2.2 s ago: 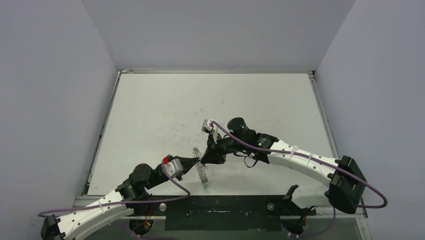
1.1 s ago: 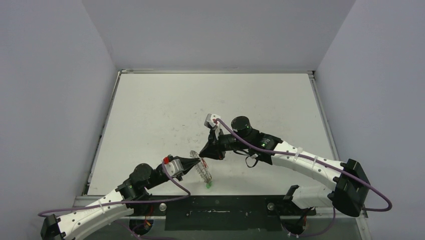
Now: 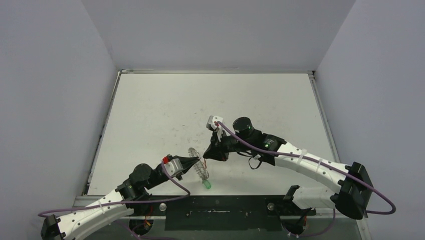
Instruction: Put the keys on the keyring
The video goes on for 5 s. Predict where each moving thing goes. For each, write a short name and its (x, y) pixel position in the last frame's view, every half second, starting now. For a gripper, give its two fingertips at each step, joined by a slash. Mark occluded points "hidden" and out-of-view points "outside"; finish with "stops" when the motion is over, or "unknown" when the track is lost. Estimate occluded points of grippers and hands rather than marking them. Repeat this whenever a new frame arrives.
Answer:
large metal keyring disc: (199, 164) (200, 166) (200, 166) (200, 166) (199, 165) (199, 165) (199, 165) (199, 165) (200, 165) (200, 168) (202, 172)
robot's right gripper: (203, 156)/(203, 156) (207, 151)/(207, 151) (202, 158)/(202, 158) (199, 159)/(199, 159) (200, 157)/(200, 157) (200, 155)/(200, 155) (200, 154)/(200, 154) (200, 155)/(201, 153) (201, 155)/(208, 144) (210, 161)/(214, 142) (204, 168)/(203, 161)

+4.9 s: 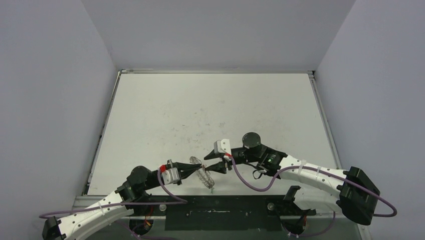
key with green tag: (212, 190) (212, 190) (209, 188) (203, 186) (198, 193) (200, 195) (200, 195) (201, 194) (209, 192) (211, 190) (212, 189)
key with red tag: (203, 168) (205, 168) (207, 165) (208, 164) (210, 170) (211, 171) (211, 171) hidden (207, 165) stops
robot's left gripper: (202, 166)/(202, 166) (203, 166)/(203, 166) (200, 160)/(202, 166) (198, 156)/(200, 162) (203, 162)/(204, 167) (208, 165)/(209, 167) (209, 167)/(209, 167) (207, 165)/(207, 165) (205, 163)/(205, 163) stops
robot's right gripper: (205, 168)/(204, 160) (203, 166)/(203, 166) (205, 160)/(205, 160) (207, 163)/(207, 163) (208, 167)/(208, 167) (208, 169)/(208, 169) (208, 169)/(208, 169) (212, 159)/(213, 149) (210, 165)/(209, 158) (205, 163)/(204, 161) (207, 168)/(206, 159)

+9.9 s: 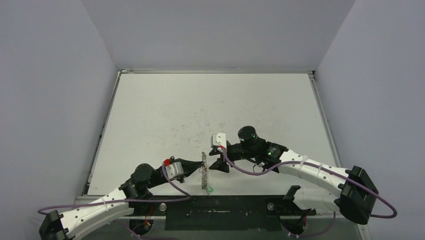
large metal keyring disc: (204, 170) (205, 172) (204, 172) (204, 172) (206, 169) (209, 168) (209, 169) (207, 169) (206, 166) (203, 158) (203, 150)
key with green tag: (209, 190) (207, 193) (208, 193) (207, 193) (207, 191) (210, 189) (211, 191) (211, 190) (211, 188) (211, 182) (217, 164)
key with red tag: (205, 169) (205, 170) (205, 170) (206, 171) (209, 168) (213, 167) (212, 169) (210, 167) (209, 163) (207, 154) (204, 141)
robot's left gripper: (204, 163)/(204, 163) (203, 165)/(203, 165) (203, 165)/(203, 165) (203, 164)/(203, 164) (200, 160)/(202, 166) (203, 159)/(205, 164) (208, 163)/(208, 164) (207, 163)/(207, 163) (206, 161)/(206, 161) (205, 151)/(205, 151) (207, 127)/(209, 128)
robot's right gripper: (209, 167)/(209, 156) (206, 164)/(206, 159) (205, 167)/(204, 162) (203, 166)/(203, 166) (206, 163)/(206, 163) (210, 161)/(210, 161) (210, 164)/(210, 164) (211, 162)/(212, 155) (211, 163)/(212, 158) (219, 153)/(223, 144) (229, 142)/(239, 133)

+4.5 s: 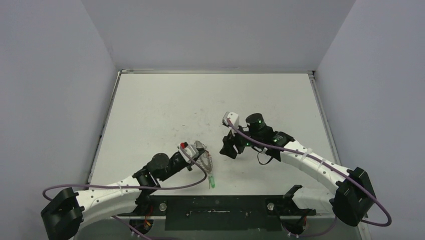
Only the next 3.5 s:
large metal keyring disc: (203, 157) (203, 149) (203, 141) stops
key with green tag: (211, 182) (217, 163) (224, 145) stops
key with red tag: (207, 154) (204, 140) (201, 127) stops
robot's left gripper: (205, 149)/(205, 149) (206, 124)/(209, 127) (171, 111)/(187, 117) (145, 131)/(164, 133) (144, 126)/(162, 127) (147, 126)/(164, 128) (144, 132)/(161, 133) (139, 125)/(156, 124)
robot's right gripper: (220, 151)/(225, 142) (230, 142)/(241, 133) (252, 129)/(270, 128) (270, 127)/(290, 128) (272, 127)/(291, 129) (270, 127)/(288, 127) (273, 122)/(291, 124) (273, 122)/(291, 124)

